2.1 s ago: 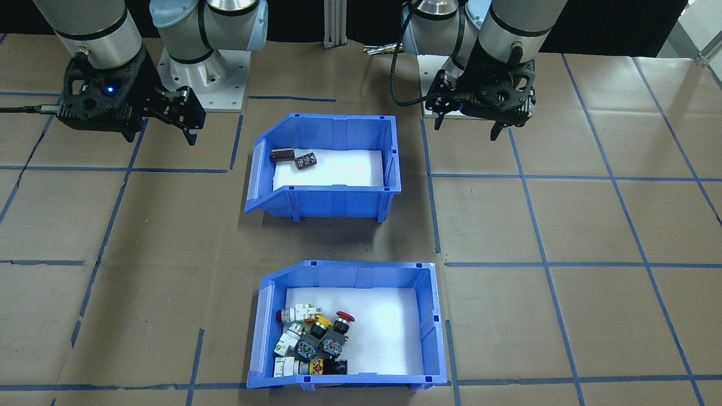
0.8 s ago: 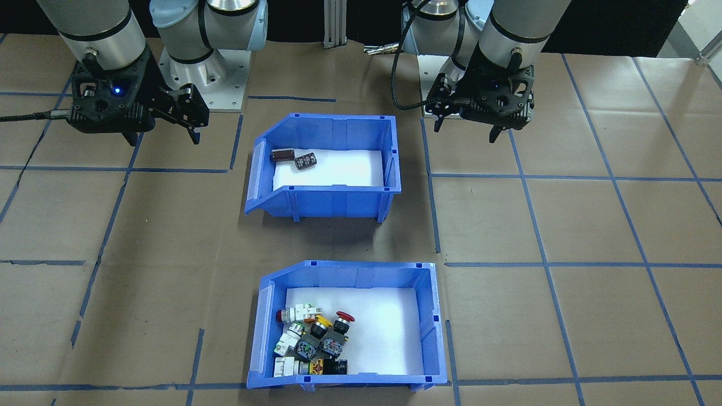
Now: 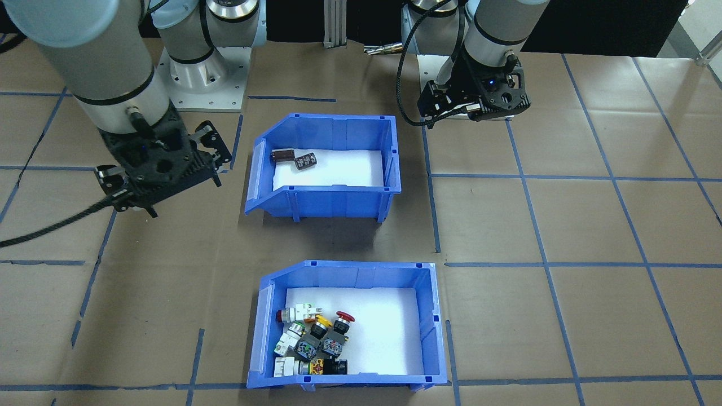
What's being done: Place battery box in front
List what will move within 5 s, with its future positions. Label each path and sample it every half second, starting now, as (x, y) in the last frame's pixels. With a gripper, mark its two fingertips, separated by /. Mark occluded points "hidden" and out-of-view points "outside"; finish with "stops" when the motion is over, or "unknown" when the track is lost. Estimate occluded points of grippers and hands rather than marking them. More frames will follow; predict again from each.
blue bin with dark batteries: (325, 168) (325, 168) (325, 168) (325, 168) (325, 168) (324, 169) (323, 170) (326, 171) (330, 172) (376, 198) (407, 237)
blue bin with push-button switches: (347, 325) (347, 325) (347, 325) (347, 325) (347, 325) (347, 325) (347, 325) (327, 327) (294, 330) (188, 323) (113, 295)
left gripper: (153, 217)/(218, 186) (243, 253)/(276, 228) (337, 267)/(348, 247) (366, 277)/(370, 259) (375, 286)/(377, 269) (375, 288)/(376, 276) (375, 290)/(376, 283) (355, 290)/(355, 284) (323, 288)/(323, 282) (206, 277)/(208, 272) (111, 247)/(115, 242)
right gripper: (429, 127)/(478, 124) (414, 124)/(456, 112) (394, 119)/(423, 105) (376, 117)/(393, 103) (361, 118)/(368, 102) (358, 119)/(363, 107) (356, 121)/(358, 112) (355, 123)/(356, 116) (354, 125)/(356, 119) (384, 153)/(385, 147) (406, 190)/(406, 184)

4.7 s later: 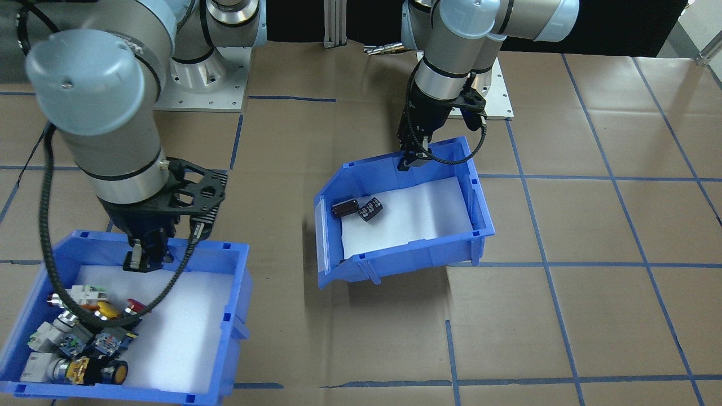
blue bin with dark batteries: (404, 214) (409, 254) (351, 306) (332, 318) (327, 317) (322, 317) stops
blue bin with push-button switches: (129, 317) (101, 278) (82, 246) (97, 226) (121, 208) (145, 191) (183, 180) (226, 172) (263, 166) (276, 167) (290, 168)
left gripper: (140, 271)/(143, 265) (90, 230)/(93, 225) (75, 198)/(78, 194) (96, 179)/(99, 175) (126, 163)/(128, 159) (157, 147)/(158, 143) (198, 139)/(199, 134) (243, 132)/(243, 128) (280, 128)/(280, 123) (292, 132)/(293, 126) (304, 137)/(305, 128)
right gripper: (403, 170)/(404, 165) (408, 204)/(408, 198) (353, 254)/(354, 247) (349, 262)/(350, 253) (362, 257)/(362, 247) (375, 253)/(374, 241) (410, 227)/(426, 215) (453, 193)/(493, 183) (486, 167)/(545, 159) (488, 169)/(548, 166) (489, 171)/(552, 172)

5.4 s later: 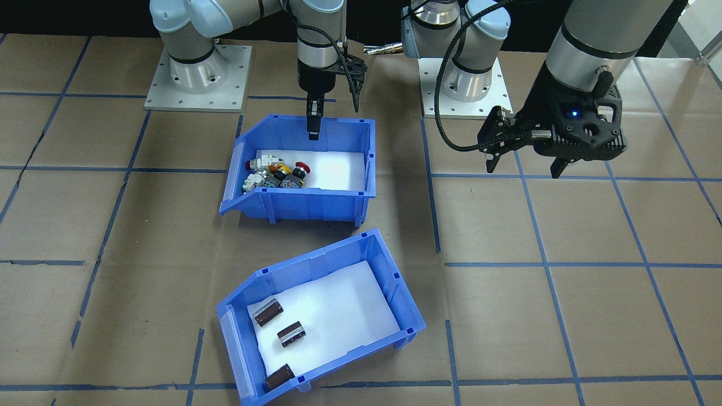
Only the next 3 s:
left gripper: (314, 140)/(315, 130) (262, 134)/(283, 122) (210, 128)/(250, 114) (167, 126)/(223, 113) (153, 138)/(212, 132) (140, 150)/(200, 151) (132, 157)/(194, 161)

